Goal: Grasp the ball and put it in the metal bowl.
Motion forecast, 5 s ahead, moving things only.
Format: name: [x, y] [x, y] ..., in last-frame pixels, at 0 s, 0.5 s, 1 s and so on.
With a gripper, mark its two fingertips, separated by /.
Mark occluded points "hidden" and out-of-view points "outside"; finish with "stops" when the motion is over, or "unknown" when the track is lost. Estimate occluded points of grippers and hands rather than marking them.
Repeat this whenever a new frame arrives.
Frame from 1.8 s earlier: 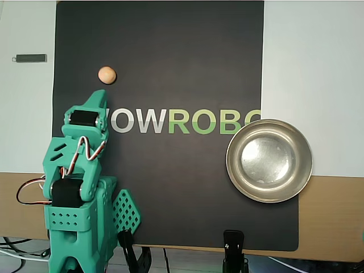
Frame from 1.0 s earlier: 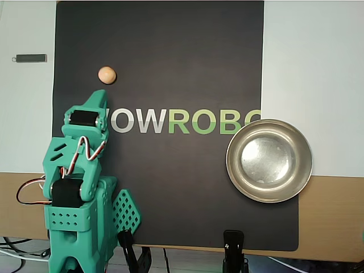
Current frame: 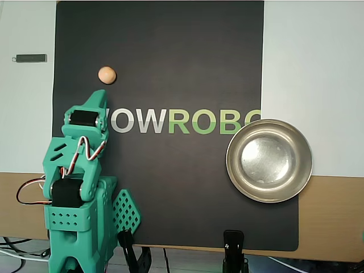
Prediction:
green gripper: [101, 91]/[103, 93] [101, 91]/[103, 93] [101, 91]/[103, 93] [101, 91]/[103, 93] [101, 91]/[103, 93] [100, 91]/[102, 93] [95, 81]/[96, 84] [89, 65]/[90, 69] [85, 59]/[85, 63] [81, 53]/[80, 56] [83, 57]/[81, 60]

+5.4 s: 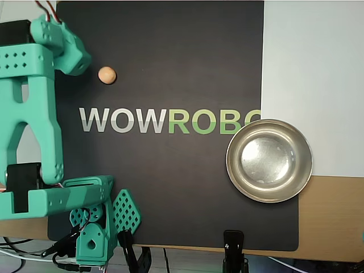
green gripper: [85, 60]/[82, 63] [88, 65]/[85, 67] [93, 67]/[90, 70] [96, 69]/[93, 72] [99, 71]/[96, 74] [103, 73]/[100, 76] [107, 76]/[104, 79] [111, 79]/[108, 82] [112, 84]/[109, 87] [113, 82]/[110, 87] [114, 76]/[109, 86]

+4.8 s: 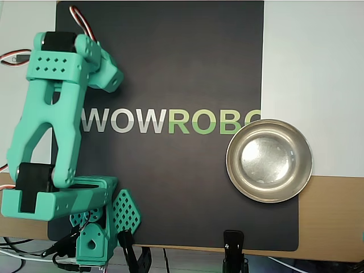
green gripper: [114, 78]/[109, 86] [114, 72]/[109, 86] [116, 69]/[109, 85] [116, 69]/[109, 85] [116, 73]/[109, 88] [115, 73]/[108, 88] [114, 69]/[107, 85] [113, 67]/[106, 82] stops

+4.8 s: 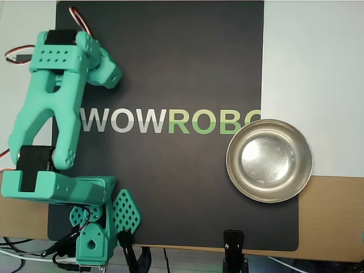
tan cork ball: hidden hidden hidden hidden hidden hidden hidden [119, 66] [136, 60] [156, 71] [173, 83]
green gripper: [110, 68]/[104, 83] [110, 68]/[104, 83] [110, 68]/[104, 82] [111, 68]/[104, 82] [112, 69]/[105, 82] [114, 66]/[107, 80] [115, 63]/[109, 77] [122, 58]/[117, 73] [138, 52]/[133, 68] [160, 63]/[153, 78] [184, 82]/[176, 96]

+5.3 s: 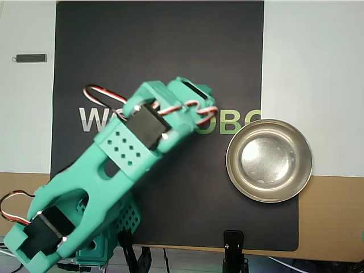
green gripper: [205, 101]/[195, 114] [225, 126]/[213, 136] [238, 149]/[223, 157] [249, 156]/[234, 163] [264, 153]/[249, 160] [269, 153]/[254, 160] [269, 154]/[254, 160] [271, 155]/[254, 161] [274, 155]/[254, 162] stops

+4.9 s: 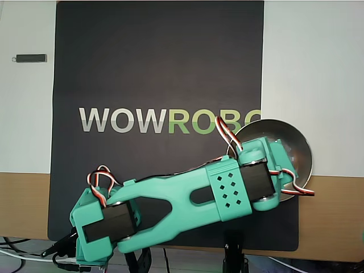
green gripper: [276, 155]/[254, 163] [264, 148]/[242, 158] [223, 111]/[202, 126] [164, 70]/[151, 93] [119, 60]/[113, 86] [96, 62]/[92, 87] [93, 68]/[92, 89] [92, 76]/[94, 88] [96, 83]/[98, 91] [100, 90]/[102, 94] [101, 92]/[103, 94]

